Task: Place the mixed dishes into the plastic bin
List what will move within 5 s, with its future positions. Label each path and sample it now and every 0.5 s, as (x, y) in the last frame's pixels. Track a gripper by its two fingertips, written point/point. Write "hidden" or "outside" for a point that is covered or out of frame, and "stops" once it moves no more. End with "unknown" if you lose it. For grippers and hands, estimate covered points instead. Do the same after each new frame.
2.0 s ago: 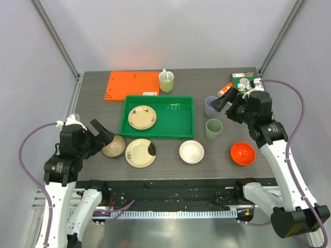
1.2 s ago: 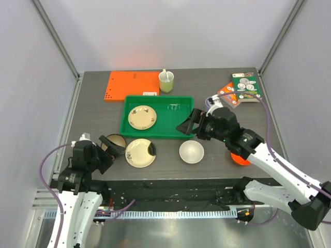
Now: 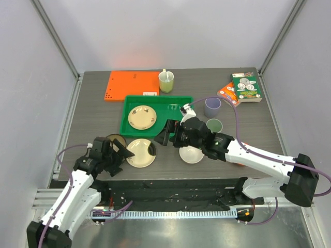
cream plate with dark patch: (141, 153) (141, 153) (141, 153) (144, 152) (146, 151) (146, 151) (147, 150) (149, 152) (152, 156) (150, 132) (145, 113)
robot's left gripper: (122, 168)/(133, 154) (127, 164)/(139, 151) (129, 163)/(139, 152) (131, 160)/(135, 156) (130, 163)/(138, 154) (131, 162)/(136, 156) (136, 157)/(136, 157) (138, 158)/(138, 158) (140, 160)/(140, 160) (137, 136)/(137, 136) (130, 106)/(131, 106)
robot's right gripper: (155, 138)/(169, 139) (157, 138)/(171, 139) (161, 138)/(175, 139) (165, 138)/(179, 140) (169, 135)/(183, 138) (170, 134)/(183, 137) (170, 133)/(184, 136) (169, 135)/(182, 138) (169, 137)/(183, 140) (171, 134)/(185, 138) (178, 130)/(192, 134)

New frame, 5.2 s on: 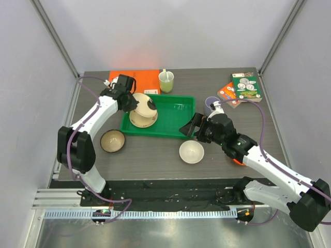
cream plate with dark patch: (143, 105) (145, 113) (147, 112) (147, 109) (151, 110) (153, 112) (153, 114) stops
beige floral plate: (143, 116) (144, 116) (150, 116) stops
robot's left gripper: (134, 107)/(134, 107) (135, 115)/(135, 115) (138, 116)/(138, 116) (138, 111)/(138, 111) (141, 112)/(141, 112) (143, 116)/(143, 116) (141, 117)/(142, 117) (136, 120)/(143, 115) (124, 118)/(132, 111) (119, 132)/(129, 125) (120, 136)/(129, 129)
robot's right gripper: (180, 129)/(194, 134) (182, 130)/(195, 134) (183, 130)/(196, 134) (183, 130)/(196, 134) (183, 129)/(197, 134) (183, 129)/(197, 134) (183, 129)/(197, 134) (183, 130)/(196, 134) (174, 118)/(189, 120) (165, 115)/(181, 116) (161, 117)/(177, 119)

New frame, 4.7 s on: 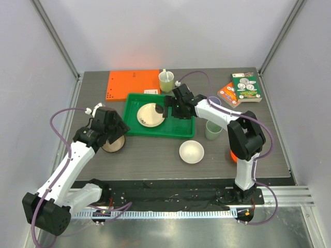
cream plate with dark patch: (151, 115) (151, 115) (148, 115) (144, 114) stops
brown bowl with dark rim: (113, 141) (113, 141) (113, 141) (113, 141) (113, 141) (113, 141) (114, 142) (116, 143) (123, 145) (126, 146) (127, 144)
robot's left gripper: (119, 135)/(129, 128) (120, 137)/(129, 129) (119, 137)/(128, 130) (114, 140)/(126, 130) (103, 147)/(116, 134) (98, 153)/(108, 139) (106, 155)/(109, 151) (108, 151)/(108, 151) (116, 153)/(117, 153) (118, 154)/(119, 154) (120, 151)/(120, 151)
robot's right gripper: (163, 117)/(179, 118) (160, 119)/(175, 122) (146, 118)/(160, 119) (142, 119)/(157, 120) (158, 116)/(175, 115) (167, 128)/(185, 127) (168, 130)/(185, 130) (157, 135)/(173, 134) (133, 147)/(150, 143) (131, 149)/(147, 146) (131, 148)/(143, 146)

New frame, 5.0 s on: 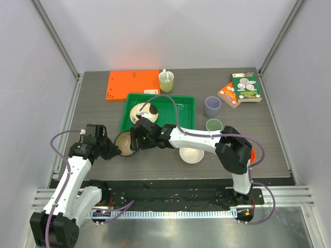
brown bowl with dark rim: (127, 144) (130, 145) (133, 152) (140, 154) (147, 140) (150, 111) (144, 114) stops
robot's left gripper: (120, 151)/(120, 151) (121, 152)/(121, 152) (116, 152)/(124, 144) (107, 146)/(116, 139) (101, 143)/(112, 133) (101, 145)/(112, 134) (101, 147)/(113, 136) (102, 148)/(113, 137) (102, 148)/(113, 138) (102, 149)/(113, 138) (106, 150)/(116, 140)
robot's right gripper: (131, 147)/(143, 146) (137, 145)/(139, 145) (141, 152)/(144, 152) (149, 154)/(152, 153) (156, 145)/(159, 145) (153, 102)/(156, 102) (152, 116)/(155, 115) (151, 114)/(154, 114) (146, 113)/(154, 113) (149, 104)/(163, 104) (185, 133)/(200, 134)

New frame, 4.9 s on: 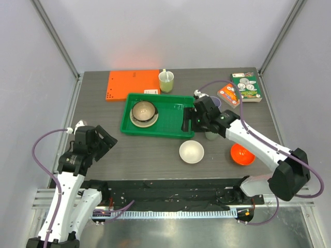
white bowl: (191, 152) (191, 152) (190, 153) (167, 167) (141, 128) (145, 109) (143, 108) stops
robot's right gripper: (182, 128)/(197, 128) (194, 146)/(209, 147) (200, 155)/(201, 155) (176, 163)/(177, 162) (152, 116)/(153, 116) (155, 106)/(155, 106) (153, 107)/(153, 107) (148, 109)/(156, 107) (162, 101)/(177, 99) (232, 110)/(246, 120) (233, 133)/(244, 144)

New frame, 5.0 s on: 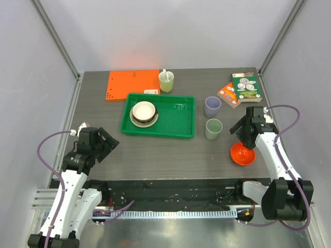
orange bowl: (243, 153) (243, 152) (235, 150) (211, 150) (194, 153) (198, 157) (199, 157) (198, 155) (191, 157) (169, 131) (147, 109)
robot's right gripper: (233, 133)/(244, 145) (232, 141)/(238, 148) (228, 140)/(228, 140) (201, 145)/(201, 145) (179, 151)/(184, 152) (185, 154)/(195, 156) (204, 145)/(214, 148) (208, 156)/(217, 159) (205, 160)/(205, 160) (181, 131)/(182, 131) (152, 104)/(152, 104)

